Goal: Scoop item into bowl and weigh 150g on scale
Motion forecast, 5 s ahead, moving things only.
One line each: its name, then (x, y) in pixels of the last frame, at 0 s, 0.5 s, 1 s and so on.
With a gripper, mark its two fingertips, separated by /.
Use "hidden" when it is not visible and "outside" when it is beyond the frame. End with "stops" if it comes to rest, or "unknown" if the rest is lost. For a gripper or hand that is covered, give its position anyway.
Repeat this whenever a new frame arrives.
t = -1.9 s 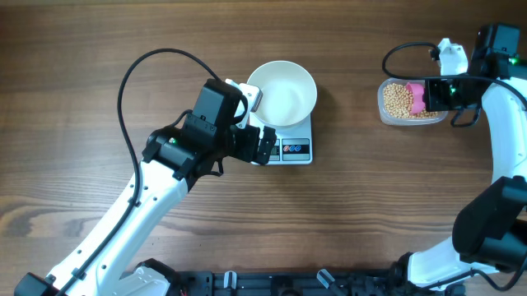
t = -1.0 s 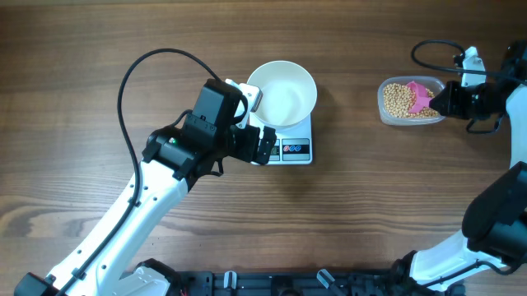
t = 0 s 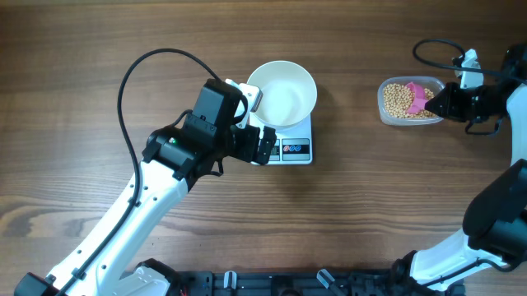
pink plastic scoop: (419, 99) (419, 99) (418, 99) (418, 99) (421, 99) (422, 97) (427, 99) (431, 92) (429, 83) (398, 72) (343, 67)
robot's right gripper: (427, 107)/(427, 107) (427, 106)/(427, 106) (428, 107)/(428, 107) (426, 107)/(426, 107) (429, 110)/(429, 110) (435, 108)/(435, 108) (448, 112)/(448, 112) (457, 110)/(457, 110) (457, 103)/(457, 103) (426, 90)/(426, 90) (369, 80)/(369, 80)

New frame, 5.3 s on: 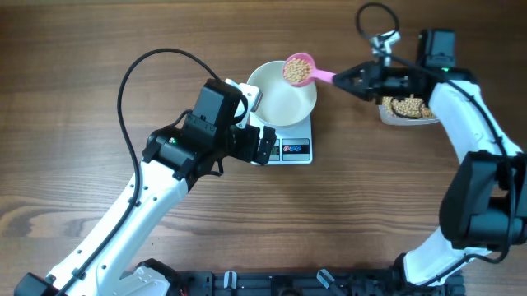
pink plastic scoop: (306, 71) (300, 73) (295, 76) (291, 77) (288, 77) (288, 74) (303, 62) (396, 63) (433, 77) hidden hidden
robot's right gripper: (334, 80)/(334, 80) (318, 79)/(319, 79) (319, 73)/(319, 73) (306, 79)/(306, 79) (306, 76)/(306, 76) (289, 87)/(289, 87) (325, 65)/(325, 65) (422, 72)/(422, 72) (448, 88)/(448, 88) (432, 98)/(432, 98) (422, 100)/(422, 100)

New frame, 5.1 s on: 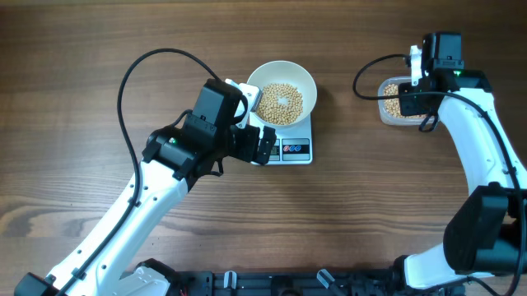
pink plastic scoop: hidden hidden hidden (413, 99) (416, 99) (416, 99) (421, 98) (429, 98) (435, 93) (400, 82) (333, 75)
robot's right gripper: (418, 101)/(419, 101) (411, 102)/(411, 102) (417, 102)/(417, 102) (415, 101)/(415, 101) (423, 103)/(423, 103) (430, 103)/(431, 103) (438, 102)/(438, 102) (455, 108)/(455, 108) (464, 107)/(464, 107) (438, 96)/(438, 96) (352, 80)/(352, 80)

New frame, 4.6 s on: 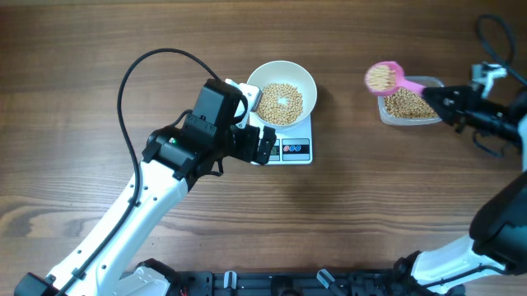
pink plastic scoop: (391, 80) (319, 74) (295, 79) (285, 79) (305, 77) (332, 76) (378, 74) (439, 81) hidden (433, 103) (428, 102)
robot's right gripper: (421, 92)/(421, 92) (339, 78)/(339, 78) (312, 78)/(312, 78) (296, 80)/(297, 80) (291, 82)/(291, 82) (316, 70)/(316, 70) (415, 74)/(416, 74) (457, 86)/(457, 86) (448, 90)/(449, 90) (441, 96)/(442, 96) (427, 100)/(427, 100)

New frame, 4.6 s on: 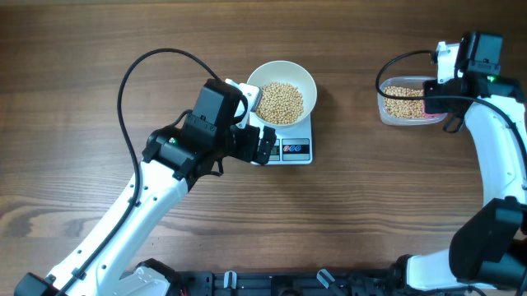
pink plastic scoop: (433, 103) (426, 102) (419, 102) (415, 99) (414, 101) (414, 100) (416, 98) (431, 100) (434, 94) (377, 83) (312, 77)
robot's right gripper: (440, 96)/(441, 96) (425, 101)/(425, 101) (410, 100)/(411, 100) (424, 101)/(424, 101) (421, 103)/(421, 103) (425, 108)/(425, 108) (440, 108)/(440, 108) (459, 112)/(459, 112) (462, 109)/(462, 109) (409, 94)/(409, 94) (340, 84)/(340, 84)

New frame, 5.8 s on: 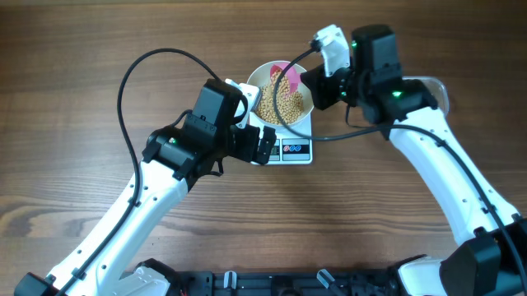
pink plastic scoop: (288, 77) hidden (280, 72) (311, 78) (363, 88) (415, 99) (432, 103) (425, 103) (415, 100) (410, 99) (407, 99)
robot's right gripper: (304, 77)/(304, 77) (302, 76)/(302, 76) (294, 78)/(294, 78) (374, 54)/(374, 54) (448, 81)/(448, 81) (445, 89)/(446, 89) (437, 95)/(437, 95) (421, 97)/(422, 97) (412, 98)/(412, 98) (407, 96)/(407, 96) (415, 96)/(416, 96)

